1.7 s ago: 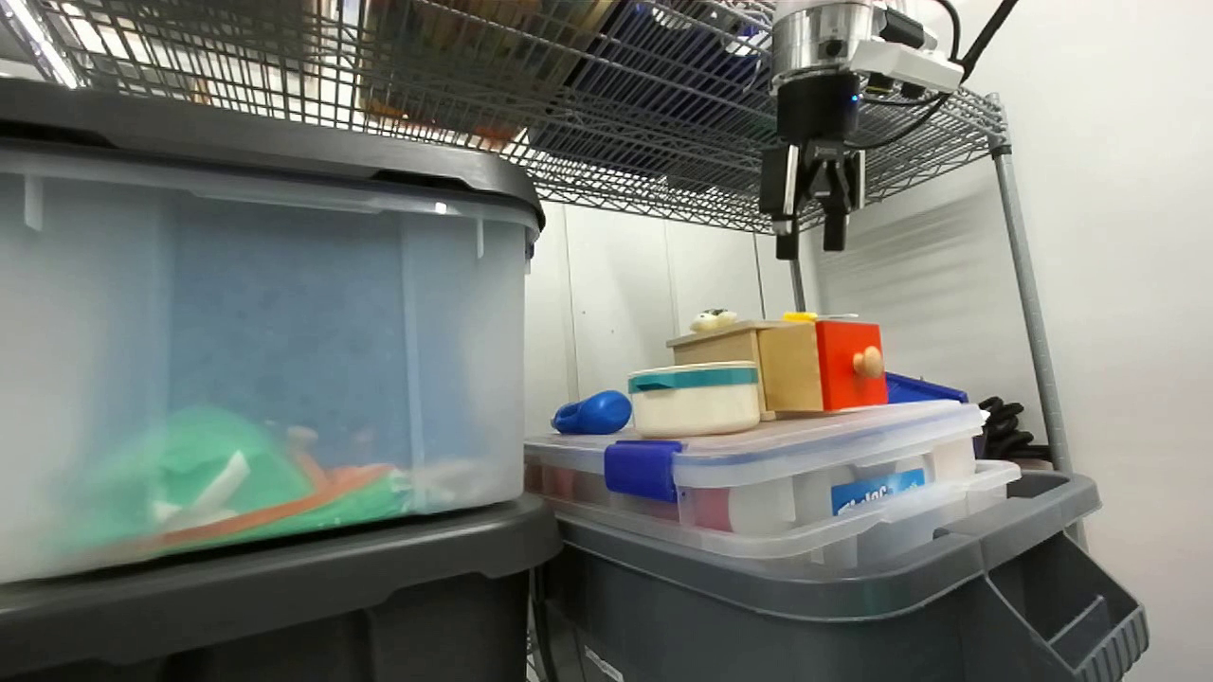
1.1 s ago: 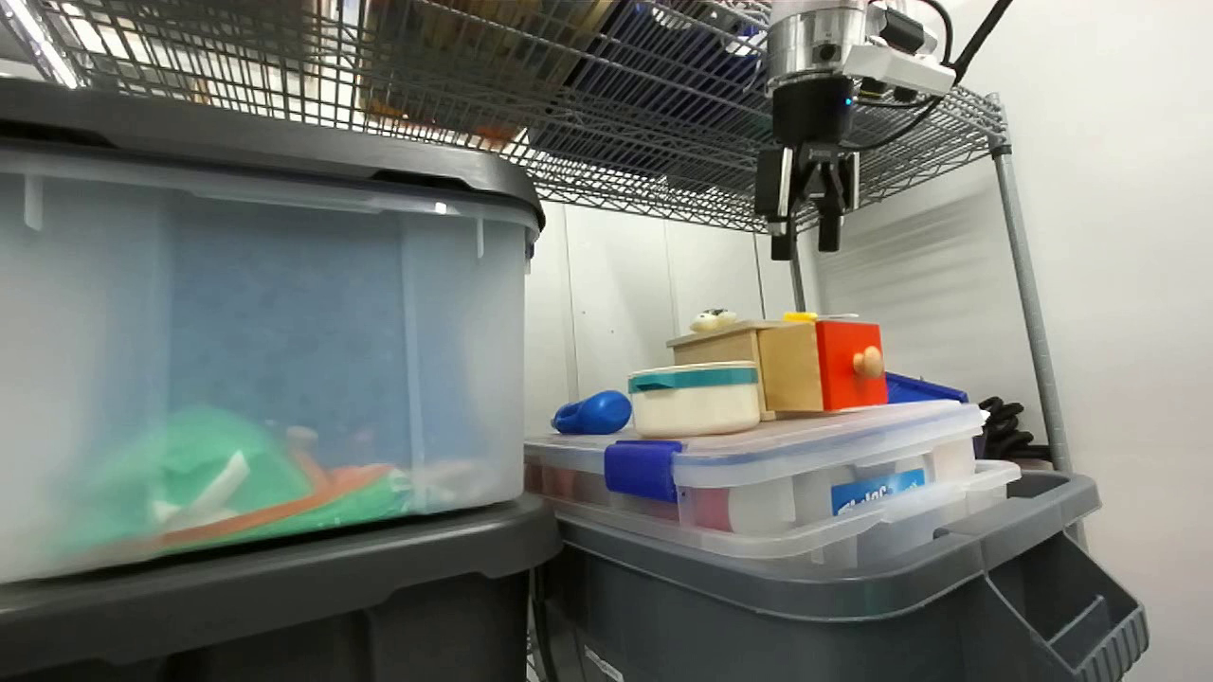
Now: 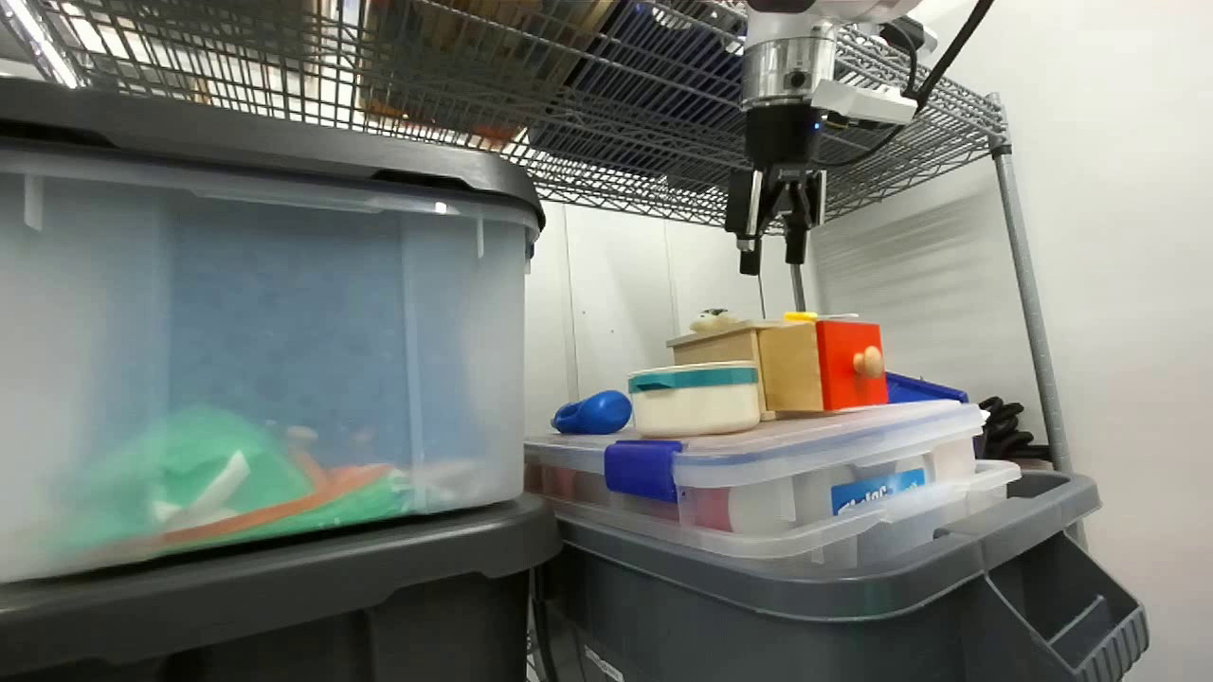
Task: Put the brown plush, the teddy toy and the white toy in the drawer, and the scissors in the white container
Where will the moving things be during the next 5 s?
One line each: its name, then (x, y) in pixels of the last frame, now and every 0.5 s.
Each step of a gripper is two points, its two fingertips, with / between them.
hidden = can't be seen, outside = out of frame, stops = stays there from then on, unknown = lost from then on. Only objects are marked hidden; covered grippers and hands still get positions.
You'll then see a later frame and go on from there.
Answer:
gripper: (792, 264)/(751, 274) (768, 272)/(731, 286) (756, 298)/(723, 316) (754, 311)/(722, 330) (753, 309)/(721, 328) (749, 305)/(717, 323) (748, 315)/(716, 333) (745, 320)/(713, 338) (742, 316)/(710, 334) (741, 315)/(708, 332) (737, 308)/(704, 325)

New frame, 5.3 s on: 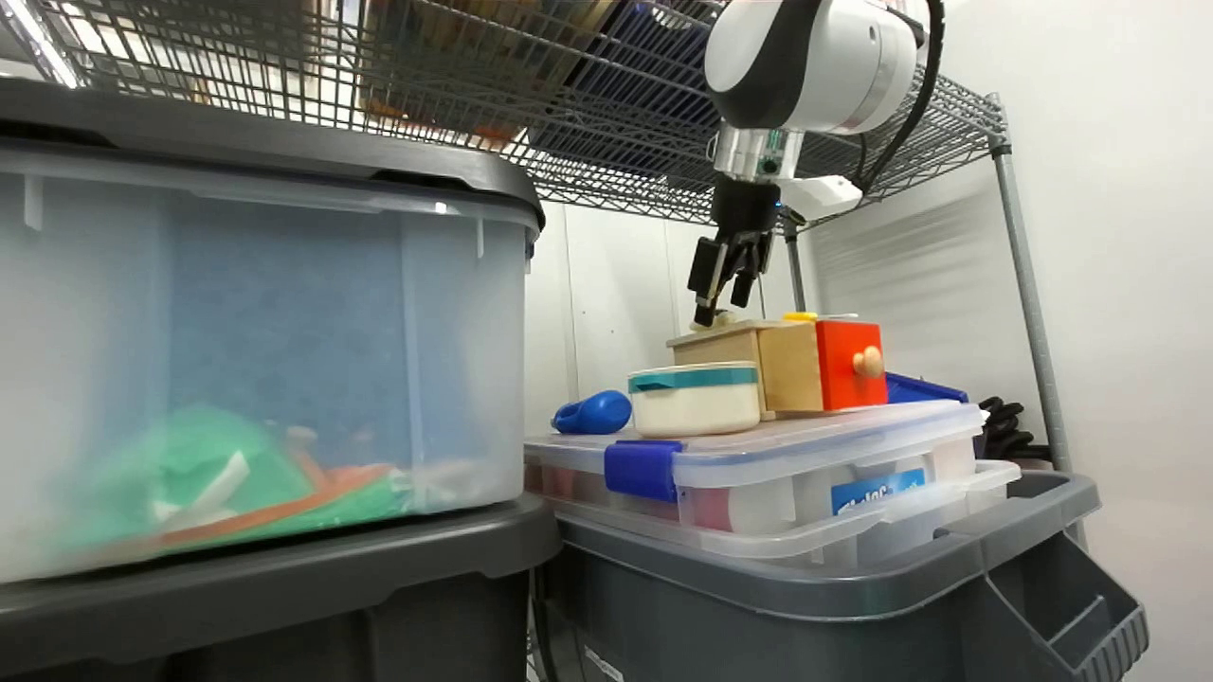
small cream plush toy: (715, 322) (711, 322) (708, 322) (704, 322) (701, 322) (713, 318) (725, 314) (745, 307) (769, 310) (776, 307) (784, 305)
gripper: (735, 305)/(703, 322) (723, 314)/(701, 326) (708, 325)/(705, 327) (711, 325)/(709, 326) (716, 325)/(714, 325) (728, 322)/(726, 323) (740, 316)/(739, 316) (760, 308)/(758, 309) (788, 309)/(786, 310) (792, 307)/(790, 308) (798, 294)/(796, 295)

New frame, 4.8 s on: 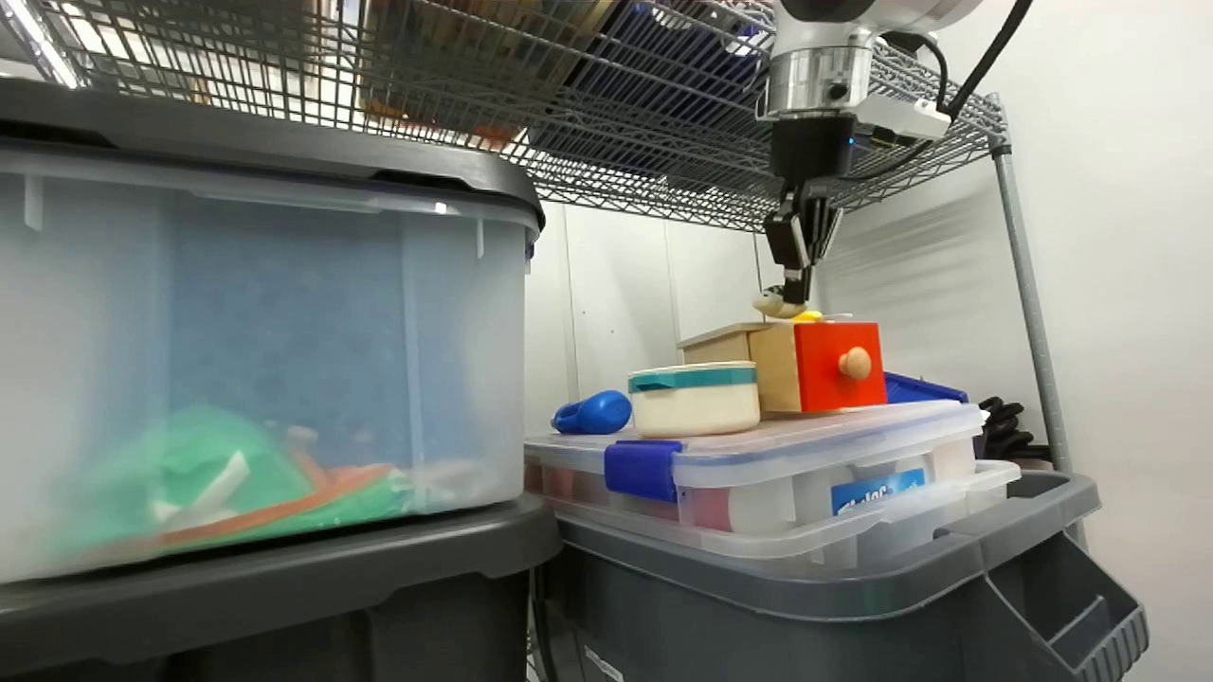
small cream plush toy: (779, 303) (791, 307) (804, 311) (806, 318) hidden hidden hidden hidden hidden hidden hidden
gripper: (795, 301)/(794, 302) (802, 291)/(800, 291) (822, 307)/(820, 308) (835, 304)/(821, 310) (843, 289)/(811, 303) (841, 279)/(806, 293) (847, 272)/(811, 286) (853, 276)/(812, 288) (852, 282)/(806, 293) (861, 289)/(813, 302) (861, 299)/(812, 311)

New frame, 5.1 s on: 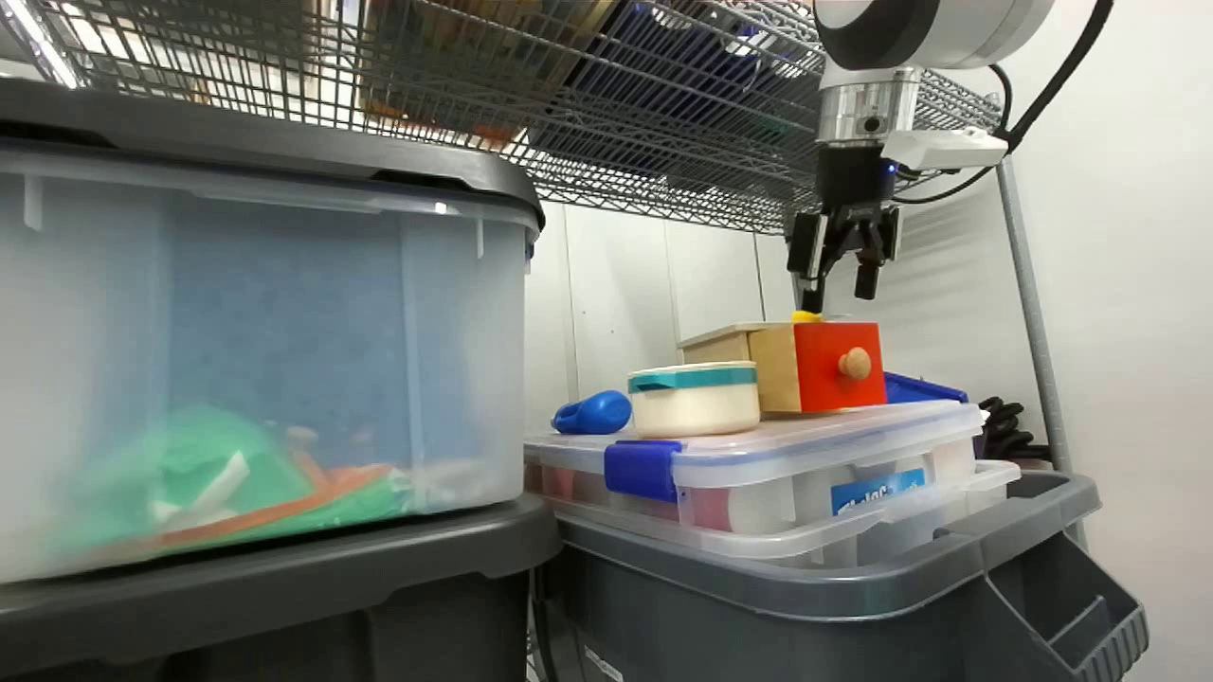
gripper: (861, 299)/(812, 311) (863, 302)/(814, 314) (867, 308)/(814, 320) (867, 318)/(810, 328) (859, 307)/(803, 315) (858, 305)/(801, 313) (860, 306)/(803, 313) (863, 309)/(806, 318) (858, 318)/(811, 325) (849, 323)/(818, 327) (842, 324)/(824, 326)

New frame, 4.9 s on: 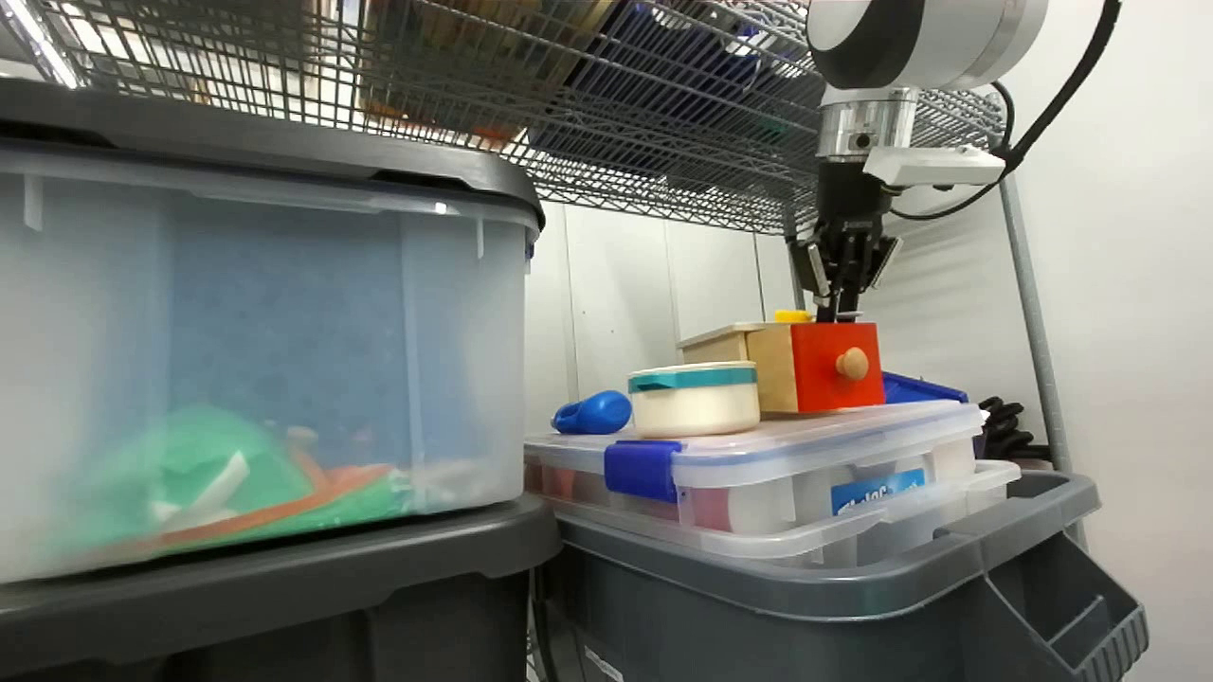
yellow-handled scissors: (811, 316) (808, 310) (799, 307) (785, 303) (757, 293) (730, 291) (709, 296) (693, 311) (690, 323) (695, 334) (700, 346)
gripper: (842, 324)/(825, 327) (839, 318)/(822, 321) (835, 314)/(817, 316) (815, 312)/(797, 315) (789, 301)/(772, 303) (759, 298)/(741, 300) (740, 302)/(723, 303) (722, 322)/(704, 324) (724, 331)/(706, 333) (729, 342)/(711, 345) (733, 353)/(715, 356)

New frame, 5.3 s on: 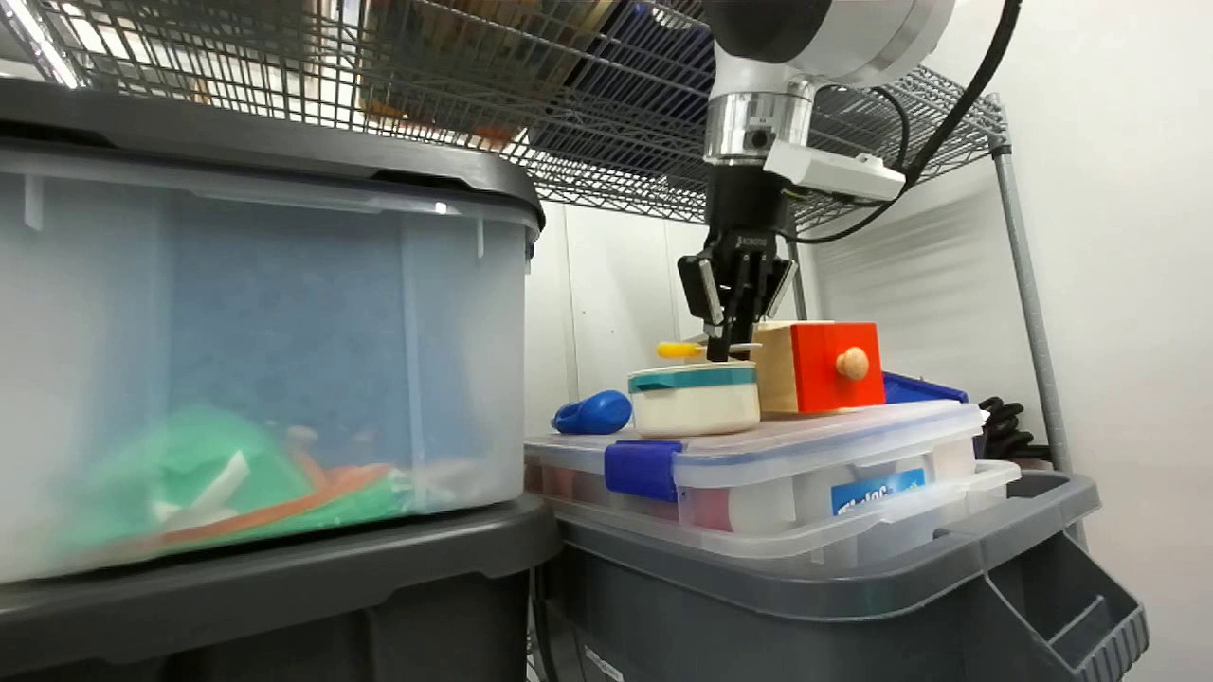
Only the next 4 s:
yellow-handled scissors: (703, 349) (710, 372) stops
gripper: (734, 357)/(716, 359) (750, 349)/(705, 356) (759, 336)/(700, 343) (758, 327)/(699, 333) (779, 312)/(718, 318) (842, 270)/(777, 276) (932, 228)/(862, 237) (992, 177)/(914, 176) (1005, 166)/(928, 162)

